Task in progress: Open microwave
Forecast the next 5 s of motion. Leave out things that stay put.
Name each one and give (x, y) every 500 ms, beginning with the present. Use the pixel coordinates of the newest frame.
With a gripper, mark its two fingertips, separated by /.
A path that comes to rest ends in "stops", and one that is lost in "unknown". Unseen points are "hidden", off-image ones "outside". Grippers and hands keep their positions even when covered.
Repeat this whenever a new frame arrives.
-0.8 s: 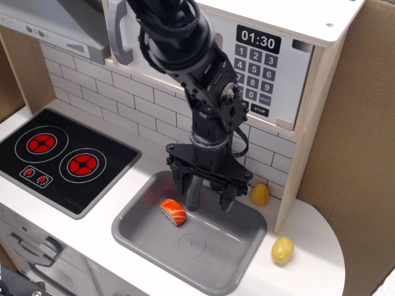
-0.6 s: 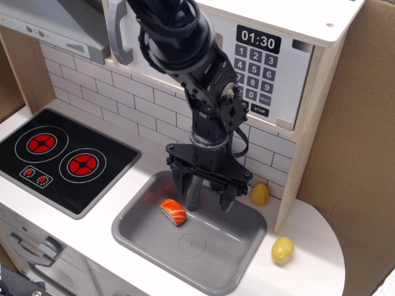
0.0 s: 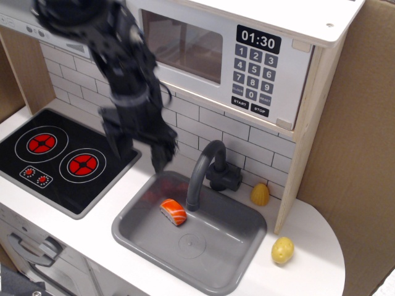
white microwave door: (205, 57) (205, 57) (205, 57) (205, 57) (205, 57) (205, 57) (195, 65) (187, 72) (187, 72) (185, 76) (182, 81)
black robot gripper: (121, 159)/(159, 173) (87, 90)/(124, 103) (85, 64)/(121, 76) (91, 50)/(123, 60) (102, 44)/(128, 53) (106, 44)/(122, 49) (90, 66)/(105, 72) (68, 61)/(99, 66) outside outside (114, 64)/(154, 68)

